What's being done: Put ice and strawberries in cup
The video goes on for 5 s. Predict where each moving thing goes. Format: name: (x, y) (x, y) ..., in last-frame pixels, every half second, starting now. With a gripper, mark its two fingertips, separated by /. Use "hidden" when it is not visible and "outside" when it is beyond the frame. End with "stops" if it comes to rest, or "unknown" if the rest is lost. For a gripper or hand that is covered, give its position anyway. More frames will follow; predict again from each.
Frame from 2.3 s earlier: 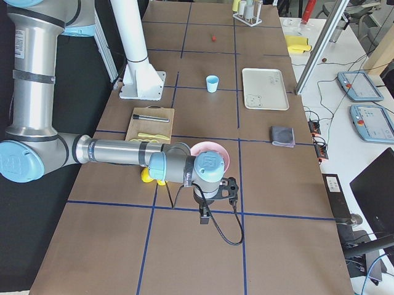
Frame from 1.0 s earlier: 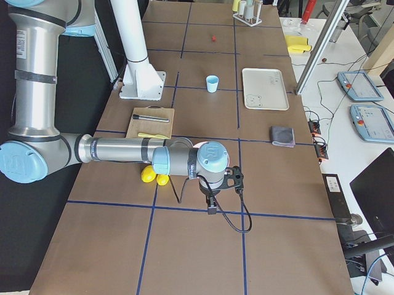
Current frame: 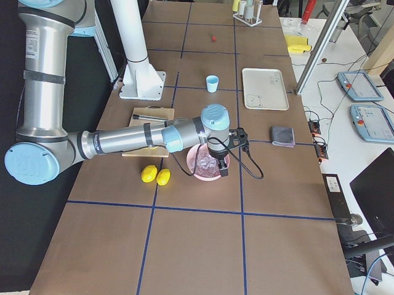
clear ice cube: (204, 166) (204, 166) (204, 166) (204, 166) (204, 166) (207, 161) (213, 153) (219, 145) (220, 122) (218, 91) (215, 73)
robot's right gripper: (218, 155)/(223, 174) (208, 146)/(212, 163) (202, 150)/(206, 166) (201, 155)/(204, 169) (201, 157)/(203, 168) (202, 159)/(203, 163) (211, 151)/(212, 155) (220, 138)/(221, 143) (227, 112)/(229, 116) (220, 80)/(221, 83) (213, 69)/(214, 72)

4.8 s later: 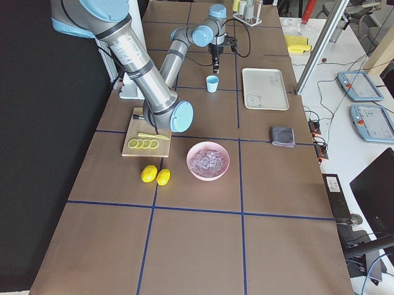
robot's right gripper: (215, 72)/(216, 74) (213, 70)/(213, 73) (211, 76)/(212, 78) (210, 76)/(210, 78) (210, 71)/(211, 79) (212, 69)/(213, 78) (220, 65)/(221, 75) (229, 78)/(233, 89) (229, 100)/(236, 113) (221, 126)/(231, 140) (216, 134)/(226, 148)

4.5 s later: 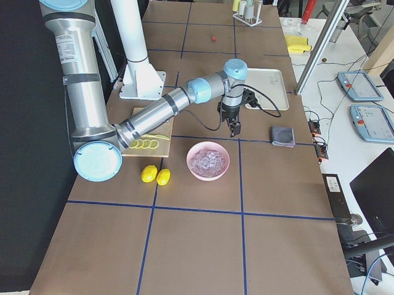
clear ice cube: (215, 158) (215, 158) (215, 158) (215, 158) (215, 158) (215, 158) (215, 158) (215, 158) (216, 156) (221, 150) (223, 142)
robot's right gripper: (221, 126)/(230, 140) (216, 134)/(226, 148) (213, 138)/(224, 150) (211, 143)/(222, 155) (209, 148)/(220, 160) (208, 150)/(218, 162) (207, 152)/(216, 163) (209, 155)/(213, 160) (210, 154)/(214, 158) (216, 148)/(220, 153) (220, 138)/(222, 144)

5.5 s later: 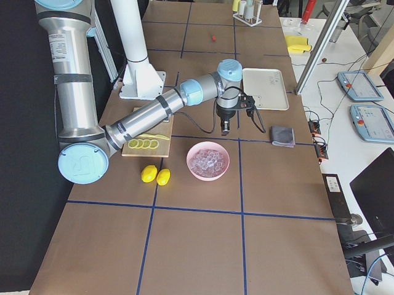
clear ice cube: (225, 134) (221, 107) (218, 82) (215, 81) (213, 79) (210, 78) hidden hidden hidden hidden hidden
robot's right gripper: (225, 127)/(225, 132) (226, 98)/(226, 103) (218, 75)/(218, 79) (216, 65)/(215, 69) (212, 71)/(212, 75) (211, 76)/(210, 79) (211, 74)/(210, 79) (211, 70)/(210, 79) (216, 67)/(215, 77) (222, 76)/(224, 87) (222, 102)/(227, 114)

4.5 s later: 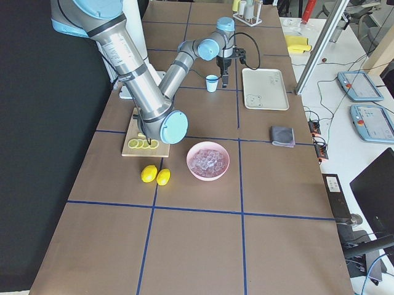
clear ice cube: (215, 168) (215, 168) (215, 168) (215, 168) (215, 168) (215, 168) (215, 168) (215, 168) (216, 166) (219, 159) (223, 153)
robot's right gripper: (222, 77)/(224, 88) (222, 102)/(227, 115) (212, 127)/(218, 141) (207, 144)/(214, 159) (208, 151)/(216, 165) (208, 155)/(216, 168) (208, 157)/(215, 170) (208, 157)/(214, 169) (208, 160)/(212, 168) (209, 162)/(211, 166) (217, 155)/(219, 159)

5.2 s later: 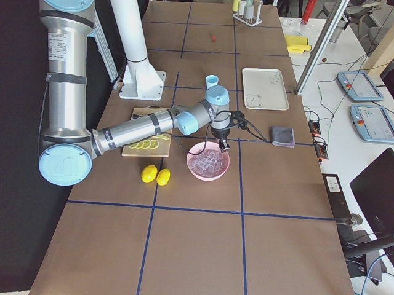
clear ice cube: (224, 150) (222, 121) (221, 93) (219, 72) (214, 75) (211, 77) hidden hidden hidden hidden hidden
robot's left gripper: outside/(209, 0) outside/(209, 0) outside/(209, 0) outside/(209, 1) outside/(209, 1) outside/(209, 1) outside/(209, 2) outside/(209, 1) outside/(212, 0) outside outside
robot's right gripper: (222, 148)/(223, 152) (232, 117)/(232, 120) (225, 80)/(224, 83) (219, 68)/(218, 71) (212, 73)/(212, 75) (211, 75)/(211, 77) (212, 72)/(211, 79) (220, 68)/(220, 77) (237, 78)/(240, 89) (248, 107)/(255, 120) (239, 149)/(249, 167)

